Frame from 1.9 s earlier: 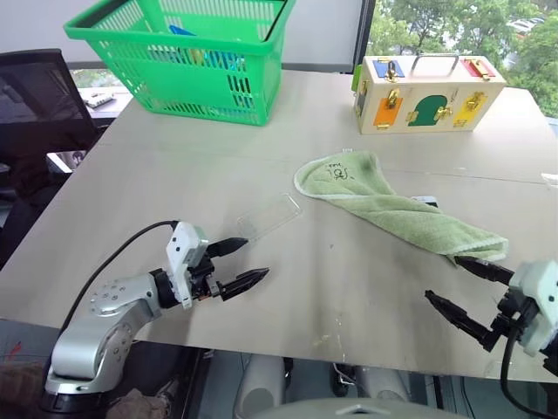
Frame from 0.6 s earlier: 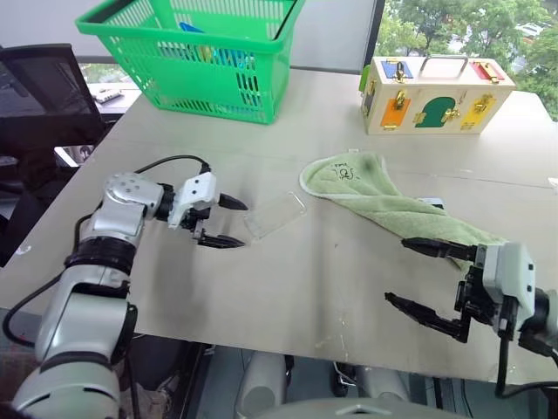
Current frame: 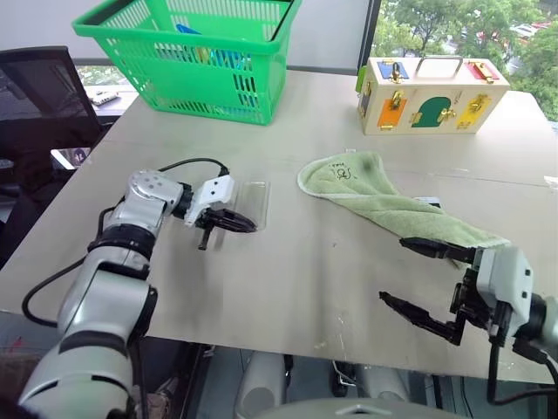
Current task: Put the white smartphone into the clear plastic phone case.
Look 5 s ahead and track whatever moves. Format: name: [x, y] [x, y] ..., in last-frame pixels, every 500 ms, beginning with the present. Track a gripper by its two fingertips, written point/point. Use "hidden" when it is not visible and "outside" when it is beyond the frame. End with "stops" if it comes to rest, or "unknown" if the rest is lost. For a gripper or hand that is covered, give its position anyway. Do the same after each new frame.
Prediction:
clear plastic phone case: [252, 206] [292, 209] [314, 217] [308, 219] [308, 217] [308, 215] [307, 213] [308, 209] [323, 236] [328, 244] [327, 245]
left gripper: [256, 226]/[256, 230] [309, 222]/[311, 226] [330, 221]/[332, 228] [298, 207]/[297, 229] [296, 218]/[296, 227] [312, 222]/[313, 226] [305, 218]/[306, 227] [298, 215]/[297, 220] [312, 246]/[312, 251] [322, 212]/[329, 235] [355, 188]/[364, 218]
right gripper: [399, 241]/[379, 293] [395, 236]/[375, 288] [395, 237]/[374, 287] [392, 237]/[369, 286] [395, 239]/[369, 288] [391, 236]/[367, 284] [399, 240]/[373, 285] [415, 247]/[386, 288] [420, 248]/[389, 289] [416, 247]/[386, 287] [433, 235]/[395, 269]

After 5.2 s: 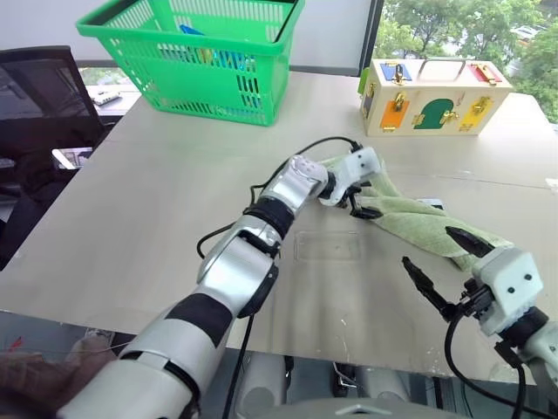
light green towel: [397, 208] [380, 190] [304, 169] [231, 172] [227, 177] [224, 178] [229, 177] [233, 178] [233, 179] [230, 179] [225, 180]
white smartphone: [438, 224] [430, 222] [432, 223] [431, 223] [431, 222] [429, 222] [433, 224] [434, 227] [434, 229] [434, 227] [426, 222]
left gripper: [375, 185]/[383, 215] [344, 152]/[346, 160] [289, 149]/[291, 154] [242, 178]/[243, 184] [289, 212]/[303, 239] [310, 226]/[323, 260] [294, 210]/[309, 247] [291, 209]/[308, 246] [290, 210]/[309, 246] [283, 215]/[302, 249] [277, 220]/[296, 252]
right gripper: [446, 228]/[403, 258] [446, 222]/[401, 252] [432, 219]/[392, 251] [413, 220]/[381, 254] [438, 218]/[402, 245] [444, 215]/[410, 233] [441, 215]/[410, 225] [445, 220]/[415, 228] [446, 222]/[420, 231] [439, 216]/[410, 228] [428, 209]/[396, 223]

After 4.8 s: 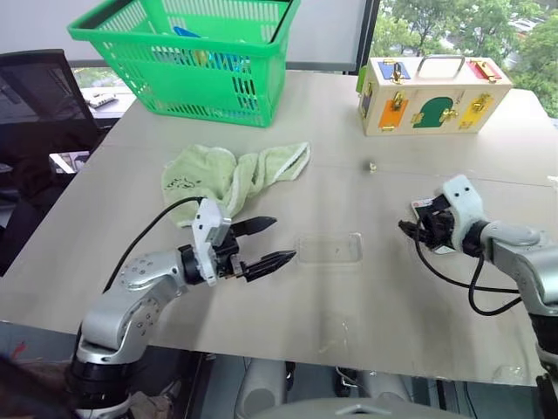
clear plastic phone case: [330, 248] [326, 248] [322, 249] [321, 250] [321, 251] [322, 251] [323, 251] [325, 252] [327, 254] [328, 260] [325, 261]
light green towel: [228, 179] [223, 181] [218, 182] stops
white smartphone: [433, 225] [418, 219] [402, 213] [366, 229] [339, 248] [335, 245] [334, 248] [337, 250] [340, 253] [341, 258] [340, 254]
left gripper: [277, 220]/[296, 252] [276, 220]/[295, 252] [274, 221]/[294, 252] [271, 223]/[290, 256] [263, 242]/[279, 278] [259, 249]/[274, 286] [257, 250]/[272, 286] [256, 250]/[271, 286] [257, 250]/[272, 287] [258, 249]/[272, 285] [259, 245]/[273, 281]
right gripper: [433, 209]/[398, 223] [421, 208]/[393, 222] [408, 206]/[387, 222] [375, 217]/[363, 243] [352, 232]/[343, 264] [348, 229]/[340, 260] [347, 231]/[341, 263] [351, 233]/[344, 266] [352, 235]/[347, 270] [347, 238]/[343, 264] [331, 231]/[329, 240]

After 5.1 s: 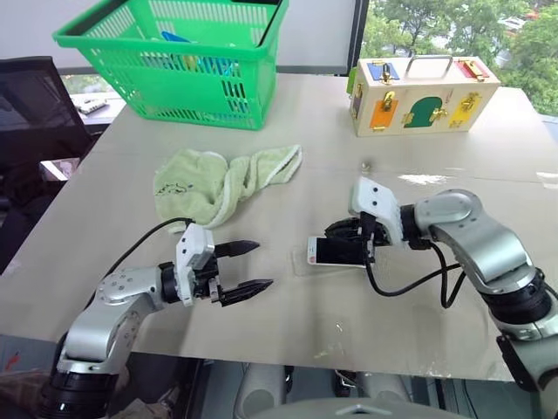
clear plastic phone case: [324, 261] [321, 259] [319, 255] [320, 243] [314, 242] stops
white smartphone: [340, 252] [337, 251] [335, 248] [338, 242] [334, 241] [330, 245] stops
left gripper: [260, 244]/[274, 280] [272, 256]/[284, 286] [262, 255]/[275, 284] [264, 245]/[277, 274] [266, 244]/[279, 271] [265, 246]/[279, 273] [269, 240]/[282, 267] [257, 241]/[269, 268] [255, 244]/[267, 271] stops
right gripper: [326, 230]/[325, 234] [326, 285]/[325, 289] [303, 271]/[301, 276] [298, 218]/[297, 222] [320, 212]/[319, 216] [318, 212]/[317, 216] [311, 242]/[310, 246] [304, 237]/[303, 241] [305, 234]/[304, 238] [321, 253]/[319, 257] [336, 276]/[334, 279]

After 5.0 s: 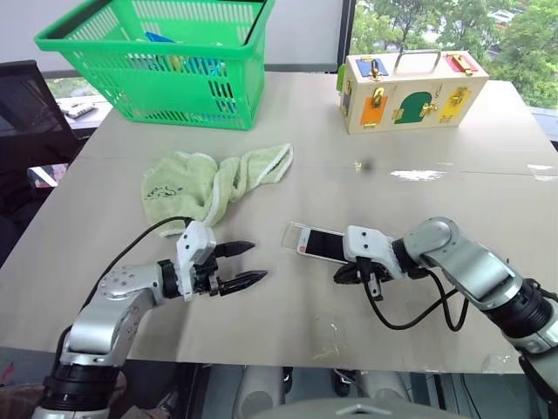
left gripper: [255, 244]/[268, 272] [255, 243]/[268, 271] [255, 244]/[268, 272] [256, 245]/[269, 273] [256, 245]/[269, 273] [257, 244]/[270, 272] [257, 242]/[270, 270] [257, 241]/[270, 269] [257, 241]/[271, 268] [263, 240]/[265, 244] [276, 235]/[276, 238]
right gripper: [336, 276]/[334, 279] [328, 271]/[326, 275] [317, 264]/[316, 269] [308, 256]/[307, 260] [300, 227]/[300, 230] [303, 226]/[302, 229] [304, 226]/[303, 230] [306, 227]/[305, 230] [306, 227]/[305, 230] [316, 201]/[315, 204] [384, 227]/[383, 230]

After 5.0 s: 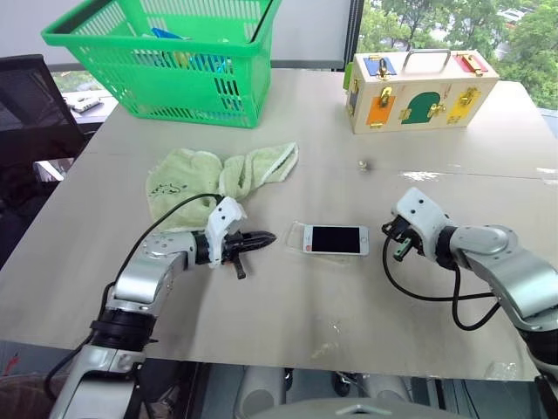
white smartphone: [336, 240] [327, 243] [317, 245] [312, 244] [320, 246] [321, 247] [323, 242] stops
left gripper: [276, 235]/[276, 238] [280, 233]/[281, 237] [280, 234]/[280, 237] [279, 235]/[279, 238] [284, 242]/[284, 245] [269, 241]/[270, 244] [261, 245]/[263, 249] [261, 243]/[263, 246] [264, 241]/[265, 245] [273, 241]/[274, 244] [282, 244]/[282, 246]
right gripper: [384, 227]/[383, 230] [361, 247]/[360, 251] [349, 255]/[348, 259] [344, 254]/[343, 258] [364, 256]/[364, 260] [330, 279]/[330, 283] [325, 253]/[325, 257] [302, 227]/[302, 231] [306, 228]/[305, 231] [335, 225]/[335, 229] [363, 229]/[362, 232]

